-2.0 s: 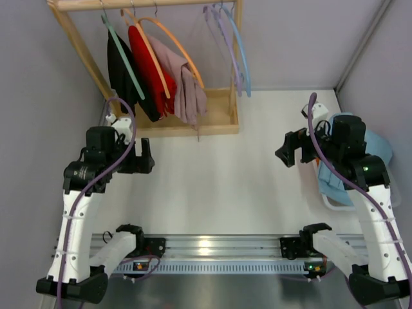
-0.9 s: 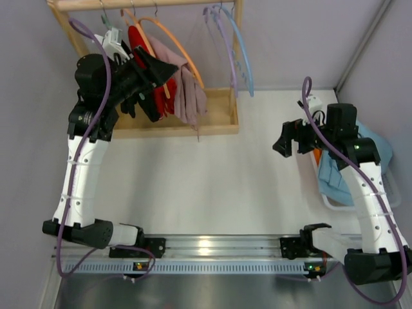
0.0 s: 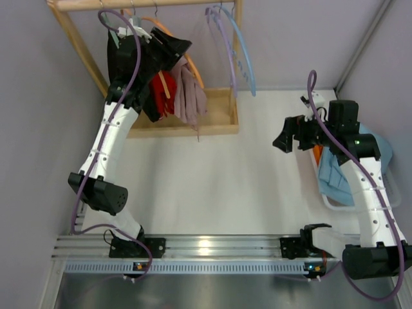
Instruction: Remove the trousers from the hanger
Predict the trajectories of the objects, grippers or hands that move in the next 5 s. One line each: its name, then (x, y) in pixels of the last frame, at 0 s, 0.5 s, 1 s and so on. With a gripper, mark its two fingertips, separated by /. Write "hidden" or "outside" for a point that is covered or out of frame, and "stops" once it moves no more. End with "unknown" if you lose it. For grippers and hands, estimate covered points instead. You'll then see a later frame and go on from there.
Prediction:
pink trousers: (182, 85) (185, 83) (186, 82) (188, 84) (192, 96) (195, 114) (196, 122) stops
orange plastic hanger: (171, 48) (174, 46) (177, 46) (183, 46) (189, 59) (191, 81) (192, 95) stops
robot's left gripper: (183, 50)/(189, 44) (188, 45)/(190, 42) (192, 45)/(193, 44) (197, 40)/(198, 38) (204, 55)/(205, 54) (204, 77)/(205, 76) (205, 92)/(206, 91) (204, 95)/(204, 94) (205, 96)/(206, 95) stops
robot's right gripper: (275, 143)/(294, 138) (275, 142)/(294, 138) (275, 142)/(294, 138) (274, 141)/(294, 137) (272, 138)/(290, 131) (266, 130)/(282, 114) (218, 150)/(228, 122) (201, 146)/(211, 117) (204, 132)/(220, 105) (201, 130)/(214, 109) (201, 120)/(209, 106)

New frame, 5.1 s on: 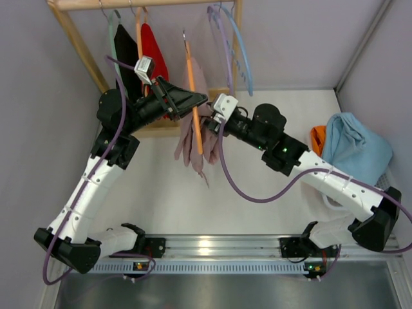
pink trousers: (197, 119) (201, 119) (209, 118) (214, 102) (261, 86) (342, 91) (370, 132) (368, 150) (367, 157) (364, 159) (360, 160)
orange plastic hanger: (194, 97) (195, 98) (196, 102) (195, 110) (194, 123) (194, 134) (195, 135) (194, 133) (194, 131) (193, 125) (191, 109)
robot's left gripper: (206, 97)/(207, 96) (206, 100)/(206, 100) (206, 107)/(207, 106) (206, 117)/(206, 116) (206, 131)/(206, 131) (206, 141)/(206, 141) (207, 144)/(208, 143) (207, 142)/(207, 141) (206, 141)/(206, 141) (205, 136)/(205, 136) (205, 124)/(206, 124)
robot's right gripper: (200, 116)/(207, 104) (205, 104)/(205, 104) (221, 90)/(221, 90) (236, 74)/(236, 74) (272, 44)/(272, 44) (409, 35)/(409, 35) outside outside (404, 123)/(404, 123) (361, 125)/(361, 125) (346, 123)/(369, 121)

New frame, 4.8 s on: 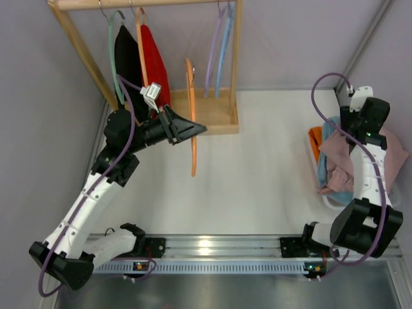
orange plastic hanger: (192, 116) (189, 97) (185, 79) (181, 66) (187, 52) (195, 53) (207, 52) (209, 51) (210, 51) (207, 52) (205, 52)
robot's left gripper: (205, 128)/(206, 128) (205, 112)/(206, 112) (202, 88)/(203, 87) (192, 66)/(193, 66) (198, 48)/(198, 47) (205, 51)/(205, 50) (218, 52)/(219, 51) (219, 58)/(223, 53) (196, 61)/(206, 55) (172, 108)/(190, 112) (139, 150)/(161, 161)
robot's right gripper: (349, 126)/(365, 125) (342, 122)/(373, 119) (342, 113)/(375, 109) (341, 112)/(374, 108) (339, 111)/(373, 108) (340, 111)/(374, 108) (340, 113)/(373, 110) (339, 114)/(373, 111) (337, 116)/(371, 112) (319, 120)/(347, 115) (287, 150)/(308, 143)

